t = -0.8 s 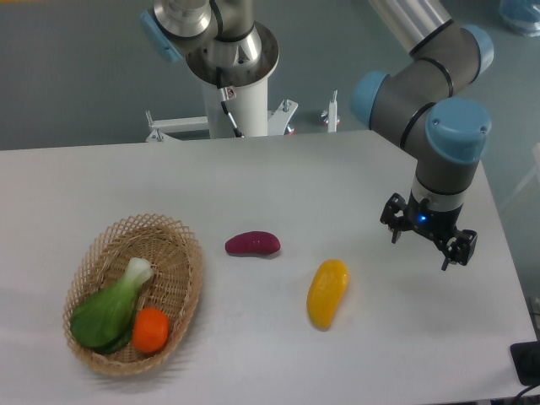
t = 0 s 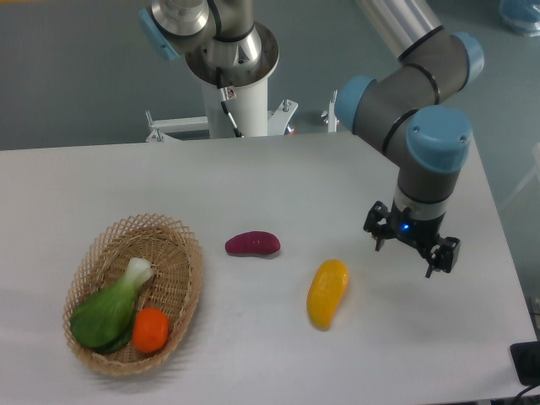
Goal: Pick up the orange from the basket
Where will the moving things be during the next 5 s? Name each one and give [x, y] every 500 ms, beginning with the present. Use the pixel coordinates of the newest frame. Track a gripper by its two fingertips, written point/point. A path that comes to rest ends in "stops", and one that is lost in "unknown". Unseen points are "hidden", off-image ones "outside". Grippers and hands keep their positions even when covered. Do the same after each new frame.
orange: [150, 330] [150, 330] [150, 330] [150, 330] [150, 330] [150, 330] [150, 331] [146, 332] [150, 332] [189, 328] [267, 314]
gripper: [425, 273]/[380, 248] [386, 290]/[337, 271] [303, 319]/[254, 303] [236, 322]/[188, 306] [185, 324]/[137, 310] [176, 324]/[129, 312] [171, 330]/[123, 319] [162, 330]/[133, 324] [158, 328]/[130, 323] [206, 324]/[175, 320] [292, 313]/[260, 309]

